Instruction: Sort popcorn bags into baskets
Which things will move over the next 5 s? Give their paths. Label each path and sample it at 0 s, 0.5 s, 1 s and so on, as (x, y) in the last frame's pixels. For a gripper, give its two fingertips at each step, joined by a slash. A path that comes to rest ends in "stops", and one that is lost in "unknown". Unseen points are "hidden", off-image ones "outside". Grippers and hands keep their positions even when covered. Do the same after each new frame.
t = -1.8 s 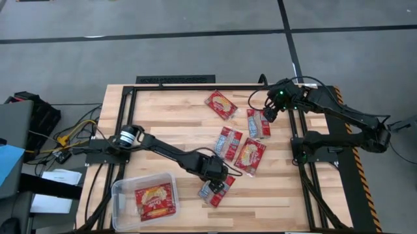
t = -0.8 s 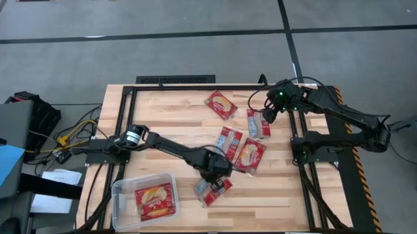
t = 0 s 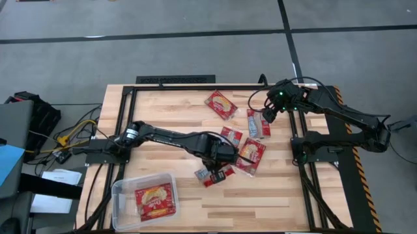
red popcorn bag: (214, 173) (210, 169) (206, 165) (201, 161) (202, 161) (201, 160) (202, 160) (204, 154) (209, 127) (228, 113) (255, 118)
red and blue popcorn bag: (228, 144) (228, 144) (228, 144) (228, 144) (228, 144) (228, 144) (231, 141) (234, 138) stops
robot's left gripper: (215, 165)/(215, 165) (206, 155)/(206, 155) (196, 149)/(196, 149) (186, 155)/(187, 157) (179, 162)/(184, 175) (173, 168)/(179, 181) (173, 168)/(179, 181) (178, 154)/(186, 167) (174, 137)/(185, 150) (197, 141)/(204, 154) (217, 126)/(216, 144)
robot's right gripper: (262, 110)/(270, 101) (262, 110)/(270, 101) (261, 109)/(270, 101) (235, 137)/(236, 123) (222, 166)/(218, 153) (213, 170)/(208, 158) (214, 154)/(213, 153) (211, 156)/(211, 156) (217, 128)/(217, 128) (241, 122)/(241, 122) (269, 128)/(269, 128)

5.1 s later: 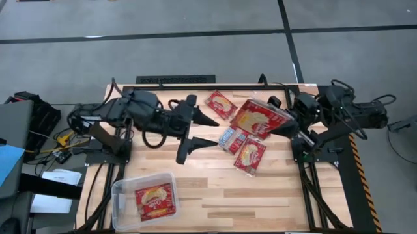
red popcorn bag: (261, 119) (259, 120) (257, 121) (254, 119) (250, 116) (240, 122) (206, 155) (166, 191) (155, 207) (155, 206) (152, 198)
robot's left gripper: (220, 123)/(218, 141) (228, 109)/(226, 126) (244, 116)/(241, 132) (244, 113)/(240, 128) (246, 118)/(243, 128) (243, 121)/(243, 121) (197, 166)/(197, 166) (156, 198)/(156, 198) (156, 206)/(156, 206) (151, 203)/(151, 203) (144, 200)/(144, 200)
robot's right gripper: (271, 130)/(270, 130) (270, 131)/(270, 131) (268, 133)/(268, 132) (265, 129)/(264, 129) (258, 132)/(258, 132) (257, 126)/(255, 123) (281, 115)/(275, 105) (277, 114)/(273, 106) (275, 117)/(271, 108) stops

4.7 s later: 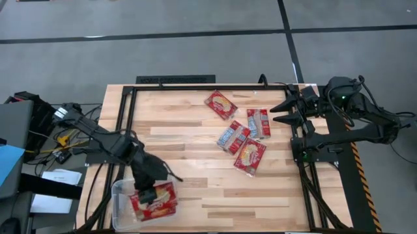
red popcorn bag: (153, 200) (151, 197) (151, 196) (153, 195) (151, 195) (157, 193) (162, 192) stops
red popcorn bag: (221, 105) (221, 105) (221, 105) (221, 105) (221, 105) (221, 105) (221, 105) (221, 105) (221, 105) (217, 111) (210, 123)
clear plastic bin: (145, 201) (145, 201) (145, 201) (146, 201) (144, 199) (149, 192) (153, 189) stops
robot's left gripper: (151, 204)/(151, 204) (141, 200)/(141, 200) (148, 198)/(148, 198) (148, 195)/(149, 199) (146, 194)/(148, 198) (151, 193)/(153, 196) (161, 182)/(162, 184) (195, 124)/(196, 123) (198, 104)/(200, 104) (200, 112)/(205, 112) (201, 111)/(206, 111)
robot's right gripper: (274, 119)/(271, 111) (272, 114)/(269, 107) (270, 109)/(269, 101) (270, 109)/(269, 101) (270, 109)/(269, 101) (270, 109)/(269, 101) (270, 110)/(269, 102) (253, 109)/(255, 102) (238, 91)/(244, 86) (229, 111)/(232, 108) (218, 120)/(220, 117)

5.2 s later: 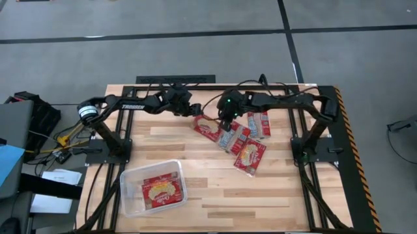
red popcorn bag: (208, 127) (208, 127) (208, 127) (208, 128) (212, 127) (216, 124) (195, 129) (169, 156) (149, 186) (155, 173) (162, 160)
robot's left gripper: (198, 113)/(203, 113) (186, 118)/(193, 119) (193, 124)/(199, 125) (198, 125)/(204, 126) (203, 128)/(203, 128) (209, 122)/(209, 122) (184, 126)/(184, 126) (163, 150)/(163, 150) (135, 186)/(135, 186) (137, 191)/(137, 192) (165, 142)/(166, 143)
robot's right gripper: (218, 120)/(219, 116) (218, 129)/(219, 125) (217, 131)/(218, 128) (214, 135)/(215, 132) (214, 135)/(215, 131) (229, 123)/(230, 119) (253, 104)/(255, 99) (254, 105)/(256, 101) (248, 108)/(250, 104) (244, 109)/(246, 105) (244, 109)/(246, 105)

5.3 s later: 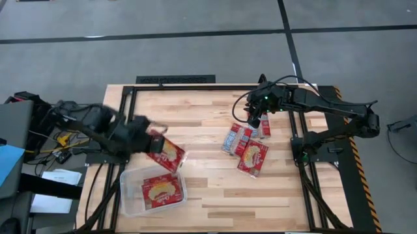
red popcorn bag: (166, 152) (157, 172) (160, 177) (155, 179) (155, 188) (155, 193) stops
red and blue popcorn bag: (237, 140) (237, 140) (237, 140) (237, 140) (237, 140) (237, 140) (237, 140) (237, 140) (234, 140) (222, 142) (222, 143)
robot's left gripper: (156, 149)/(156, 149) (150, 172)/(150, 172) (152, 178)/(153, 178) (155, 180)/(157, 181) (146, 187)/(153, 188) (137, 192)/(145, 193) (179, 148)/(185, 151) (212, 116)/(219, 119) (217, 134)/(223, 137) (213, 130)/(219, 134) (215, 122)/(221, 127)
robot's right gripper: (244, 110)/(246, 105) (244, 109)/(246, 105) (244, 109)/(246, 105) (244, 110)/(246, 106) (245, 111)/(247, 106) (245, 111)/(246, 106) (249, 115)/(250, 111) (252, 134)/(256, 129) (247, 137)/(250, 133) (230, 135)/(232, 131) (232, 137)/(234, 133)

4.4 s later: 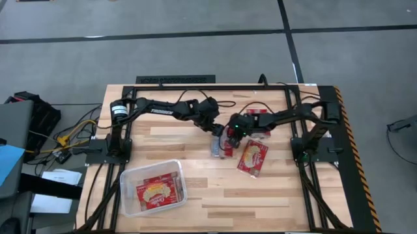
red and blue popcorn bag: (222, 142) (222, 142) (222, 143) (222, 143) (220, 142) (220, 145) (213, 150) (185, 167) (159, 185) (160, 190) (158, 194)
robot's left gripper: (216, 131)/(223, 134) (216, 125)/(222, 129) (207, 134)/(212, 137) (210, 145)/(215, 148) (213, 146)/(220, 149) (220, 147)/(220, 148) (218, 145)/(218, 145) (176, 168)/(176, 168) (150, 186)/(149, 186) (153, 188)/(151, 190) (157, 187)/(153, 193)
robot's right gripper: (231, 135)/(233, 131) (231, 134)/(233, 130) (232, 147)/(235, 143) (230, 144)/(233, 141) (222, 146)/(224, 143) (229, 144)/(231, 141) (242, 128)/(244, 124) stops

